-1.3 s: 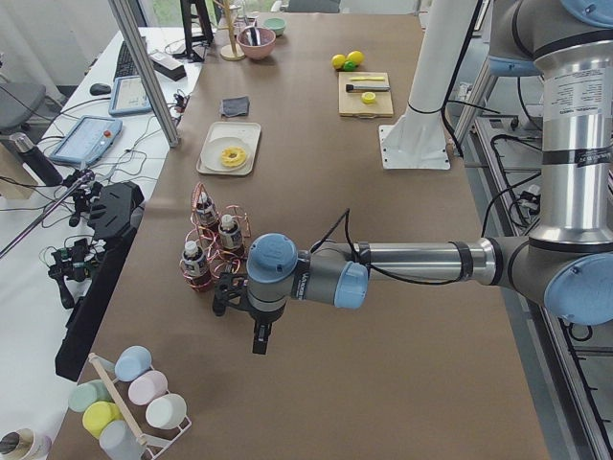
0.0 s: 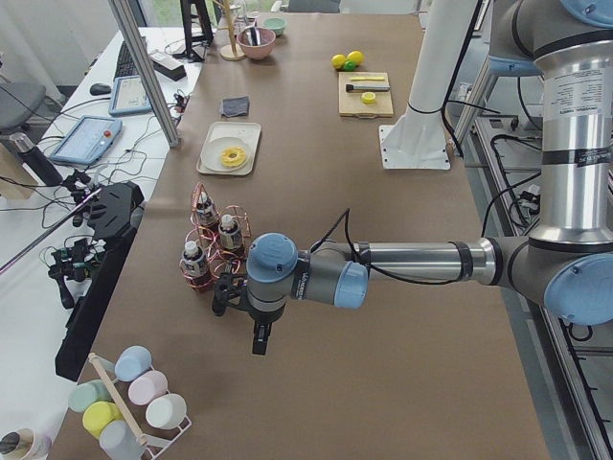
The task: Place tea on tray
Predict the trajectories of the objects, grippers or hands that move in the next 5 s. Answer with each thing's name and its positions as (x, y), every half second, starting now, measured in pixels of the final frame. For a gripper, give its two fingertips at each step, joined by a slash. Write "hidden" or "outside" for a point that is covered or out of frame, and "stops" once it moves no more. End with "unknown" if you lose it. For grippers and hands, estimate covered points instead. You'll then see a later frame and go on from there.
robot's left gripper: (260, 346)/(266, 310) (261, 347)/(268, 312) (262, 348)/(268, 312) (259, 349)/(266, 313) (259, 349)/(266, 313) (259, 349)/(266, 313) (257, 343)/(265, 308) (256, 342)/(264, 307) (254, 321)/(264, 288) (254, 285)/(264, 255) (257, 258)/(266, 230)

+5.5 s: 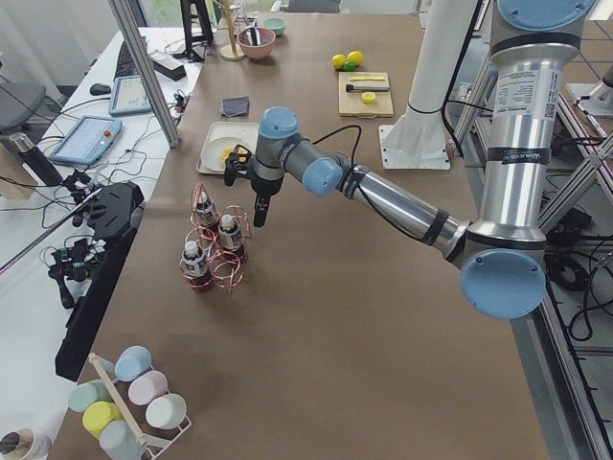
tea bottle with white cap: (231, 238) (231, 238) (231, 238) (231, 238) (231, 238) (231, 238) (227, 234) (223, 229) (244, 208) (264, 187) (282, 162)
robot's left gripper: (257, 227)/(262, 202) (244, 226)/(247, 202) (232, 225)/(236, 202) (226, 230)/(231, 208) (226, 228)/(229, 215) (225, 228)/(228, 220) (223, 221)/(225, 212) (216, 210)/(219, 201) (217, 195)/(219, 186) (250, 171)/(252, 162) (284, 149)/(284, 142)

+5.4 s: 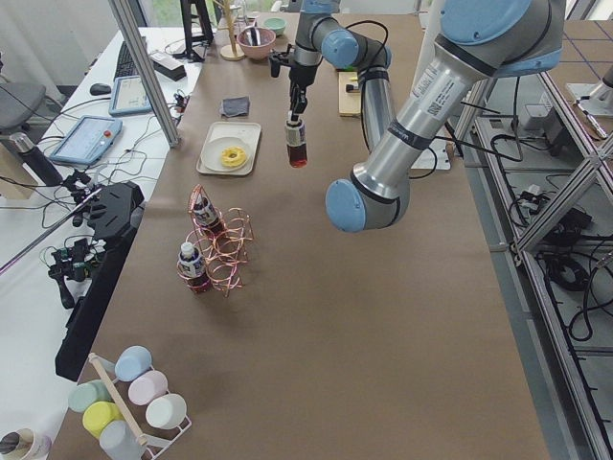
tea bottle with white cap: (296, 142) (302, 132) (308, 124) (315, 125) stops
robot's left gripper: (293, 124)/(292, 117) (300, 106)/(298, 101) (308, 106)/(307, 101) (316, 108)/(315, 103) (318, 109)/(316, 104) (317, 110)/(316, 105) (316, 110)/(313, 98) (312, 100)/(310, 85) (293, 118)/(296, 102) (281, 137)/(286, 121) (283, 166)/(288, 150)
robot's right gripper: (291, 2)/outside (293, 3)/outside (293, 3)/outside (293, 3)/outside (294, 3)/outside (294, 3)/outside (293, 4)/outside (292, 4)/outside (290, 3)/outside (287, 1)/outside (280, 7)/outside

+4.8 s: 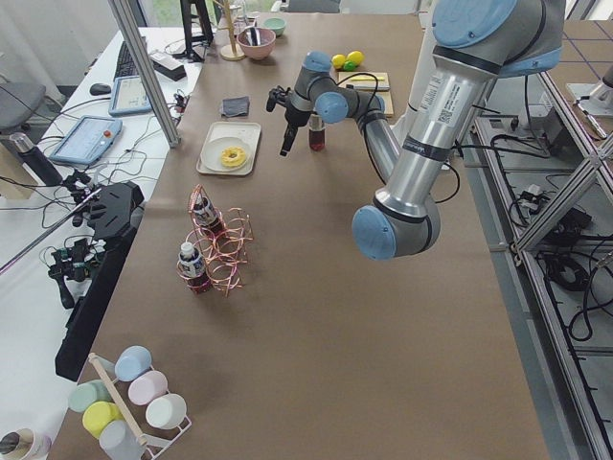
tea bottle with white cap: (317, 128) (317, 128) (317, 128) (317, 128) (317, 128) (317, 128) (317, 128) (317, 128) (317, 128) (317, 128) (297, 121)
robot's left gripper: (282, 156)/(287, 140) (279, 186)/(285, 169) (266, 222)/(276, 203) (251, 283)/(267, 259) (247, 308)/(265, 281) (246, 310)/(265, 283) (247, 313)/(265, 285) stops
robot's right gripper: (281, 3)/outside (277, 21)/(277, 14) (276, 52)/(277, 44) (287, 74)/(286, 63) (298, 89)/(296, 77) (304, 97)/(304, 86) (307, 102)/(306, 90) (311, 105)/(310, 93) (315, 111)/(314, 99) (315, 111)/(314, 103) (309, 104)/(309, 100)

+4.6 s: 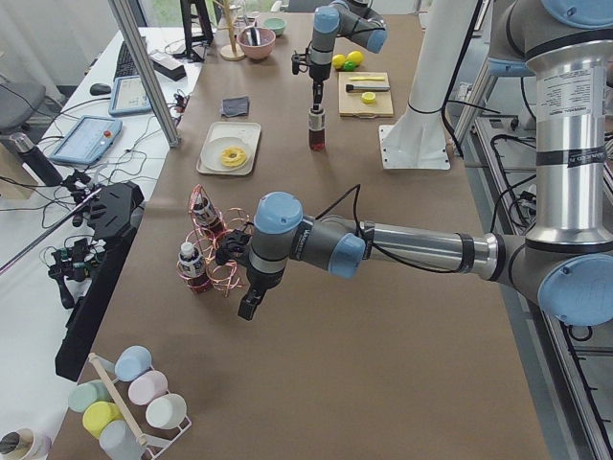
tea bottle with white cap: (317, 128) (293, 120) (269, 112) (247, 107) (235, 109) (232, 112) stops
robot's left gripper: (248, 316)/(266, 288) (248, 316)/(266, 289) (246, 315)/(264, 287) (243, 312)/(262, 284) (242, 310)/(261, 283) (241, 310)/(260, 283) (235, 310)/(254, 283) (234, 310)/(253, 283) (234, 309)/(253, 283) (235, 311)/(254, 284) (239, 318)/(257, 291)
robot's right gripper: (314, 110)/(314, 104) (306, 102)/(306, 97) (272, 90)/(273, 85) (236, 89)/(237, 84) (224, 91)/(226, 87) (225, 95)/(226, 90) (225, 98)/(227, 93) (225, 95)/(229, 83) (253, 70)/(256, 56) (277, 44)/(274, 28) (289, 23)/(285, 12)

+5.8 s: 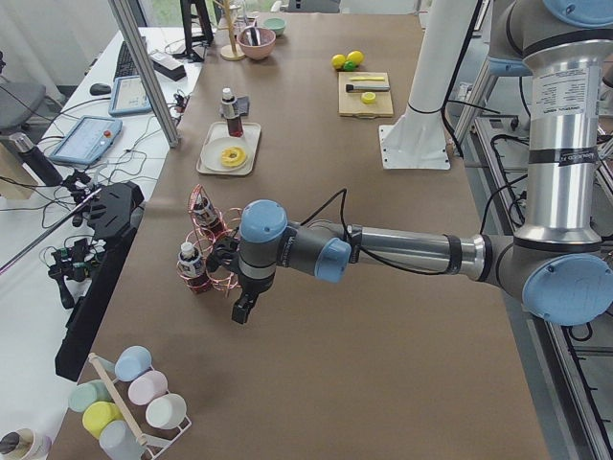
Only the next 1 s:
robot's left gripper: (244, 319)/(261, 290) (248, 327)/(266, 296) (250, 331)/(267, 300)

